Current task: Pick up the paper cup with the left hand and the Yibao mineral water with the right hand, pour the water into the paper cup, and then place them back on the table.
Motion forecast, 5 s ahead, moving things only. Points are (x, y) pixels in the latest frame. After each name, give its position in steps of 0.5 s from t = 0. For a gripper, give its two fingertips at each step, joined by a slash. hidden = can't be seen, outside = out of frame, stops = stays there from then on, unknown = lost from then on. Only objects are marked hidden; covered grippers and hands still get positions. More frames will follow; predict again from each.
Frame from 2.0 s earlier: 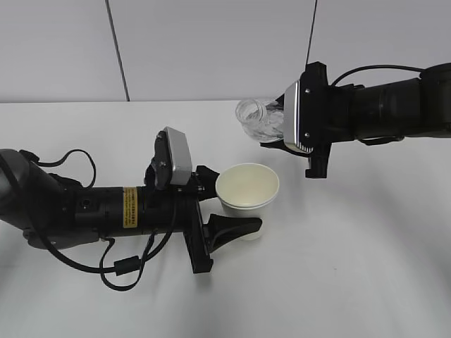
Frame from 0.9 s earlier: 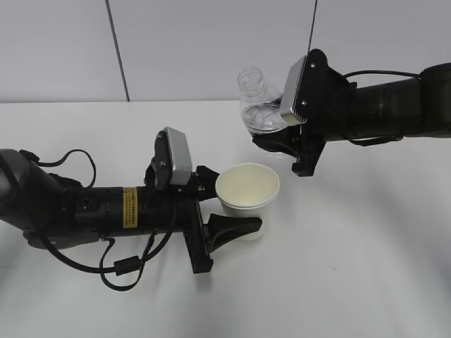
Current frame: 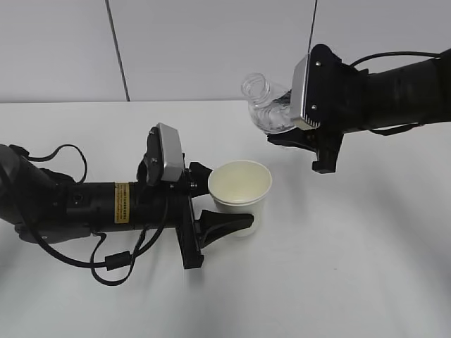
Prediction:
white paper cup: (240, 196) (241, 199) (240, 199) (246, 202) (249, 197) (250, 192) (250, 191) (250, 189) (253, 192) (258, 194) (259, 192)
clear water bottle with green label: (275, 113) (281, 121) (285, 110) (288, 110) (290, 112) (292, 113) (293, 113) stops
robot's left gripper: (242, 190)/(250, 216) (243, 192)/(251, 218) (243, 193)/(250, 219) (249, 195)/(255, 221) (253, 191)/(257, 217) (254, 183)/(260, 208) (254, 184)/(260, 208) (254, 183)/(260, 207) (258, 186)/(264, 211) stops
robot's right gripper: (274, 139)/(276, 110) (283, 144)/(281, 114) (287, 129)/(283, 99) (290, 127)/(283, 97) (293, 128)/(284, 99) (296, 126)/(285, 97) (298, 124)/(286, 96) (299, 123)/(287, 95) stops

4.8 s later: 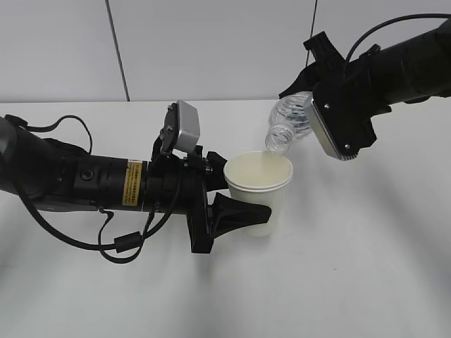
white paper cup: (258, 192) (260, 194) (262, 198) (267, 195) (269, 197) (269, 198) (269, 198) (269, 198) (269, 198) (270, 199) (269, 202)
clear water bottle with green label: (295, 116) (294, 115) (293, 114) (294, 114) (292, 110) (294, 101) (296, 103) (296, 106) (296, 111) stops
robot's left gripper: (261, 186)/(268, 209) (263, 187)/(270, 211) (266, 194)/(271, 219) (271, 183)/(277, 209) (272, 191)/(276, 217) (272, 191)/(276, 217) (272, 191)/(276, 217) (272, 191)/(276, 217) (272, 191)/(276, 217) (272, 191)/(276, 216) (273, 196)/(276, 222)
robot's right gripper: (300, 121)/(286, 95) (299, 119)/(286, 94) (300, 117)/(287, 93) (300, 116)/(287, 92) (299, 115)/(287, 90) (301, 103)/(289, 78) (302, 104)/(289, 79) (303, 110)/(290, 85) (302, 112)/(287, 88) stops

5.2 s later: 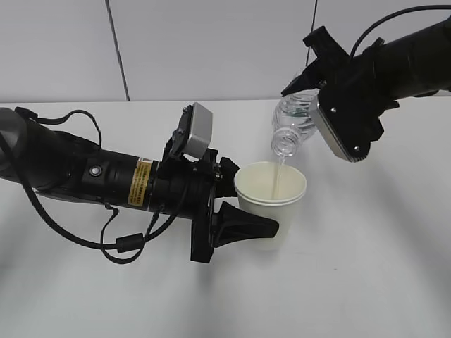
clear water bottle with green label: (297, 114) (297, 116) (288, 117) (285, 116) (287, 114) stops
robot's right gripper: (303, 114)/(288, 91) (306, 114)/(290, 92) (293, 114)/(276, 92) (293, 111)/(277, 90) (296, 108)/(280, 86) stops

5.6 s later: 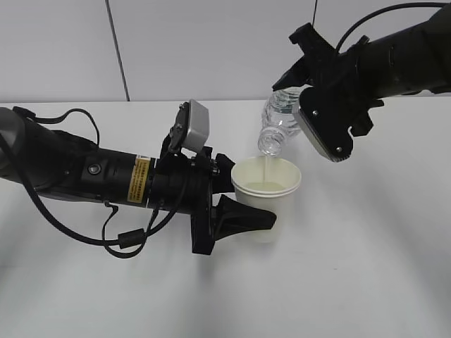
white paper cup: (266, 198) (259, 194) (242, 183) (228, 170) (221, 155) (212, 143) (207, 143) (205, 152) (205, 162) (204, 166) (204, 169)
clear water bottle with green label: (285, 112) (282, 97) (276, 75) (274, 56) (278, 48) (283, 46) (303, 44) (321, 41) stops
robot's left gripper: (269, 191)/(273, 215) (266, 189)/(271, 213) (239, 173)/(245, 193) (231, 167)/(238, 187) (222, 146)/(232, 165) (214, 139)/(226, 156) (206, 132)/(219, 150) (205, 146)/(218, 162) (204, 157)/(217, 172) (204, 155)/(221, 174) (205, 156)/(222, 177)
robot's right gripper: (295, 106)/(280, 84) (288, 99)/(277, 72) (282, 89)/(278, 60) (281, 78)/(285, 49) (268, 72)/(284, 53) (262, 67)/(282, 57) (283, 62)/(303, 54) (300, 59)/(321, 51) stops

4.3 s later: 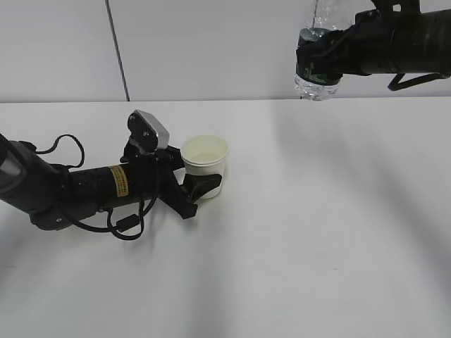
clear water bottle with green label: (321, 41) (321, 41) (321, 41) (321, 41) (321, 41) (321, 41) (320, 41) (320, 40) (320, 42) (321, 50) (314, 79)
robot's left gripper: (204, 159)/(218, 175) (206, 156)/(223, 176) (189, 154)/(204, 175) (164, 146)/(181, 169) (129, 150)/(149, 168) (105, 145)/(128, 156) (48, 76)/(77, 86) outside/(25, 91) outside outside outside
robot's right gripper: (300, 59)/(321, 51) (301, 59)/(321, 51) (301, 59)/(321, 51) (301, 59)/(321, 51) (301, 59)/(321, 51) (301, 59)/(321, 51) (300, 59)/(320, 51) (299, 59)/(320, 51) (299, 59)/(320, 51) (300, 66)/(320, 58) (291, 104)/(309, 95)

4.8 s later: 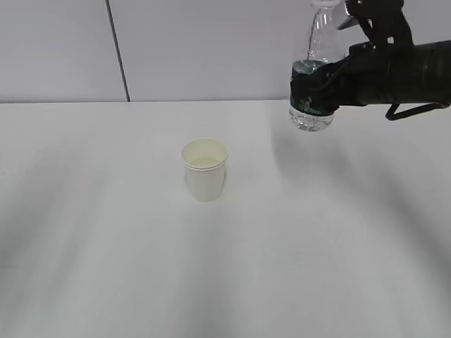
clear water bottle with green label: (316, 70) (308, 100) (304, 120) (297, 140) (288, 147) (288, 151) (292, 152) (295, 151) (295, 155) (296, 161) (302, 161)
robot's left gripper: outside outside outside outside outside outside outside outside/(13, 162) (0, 152)/(27, 174) outside/(24, 170) outside/(23, 169)
robot's right gripper: (295, 91)/(314, 83) (286, 131)/(302, 118) (283, 152)/(295, 136) (280, 169)/(289, 150) (275, 173)/(282, 154) (271, 177)/(279, 159) (282, 178)/(289, 161) (281, 177)/(288, 160) (282, 179)/(289, 163) (281, 185)/(289, 168) (280, 189)/(292, 163)

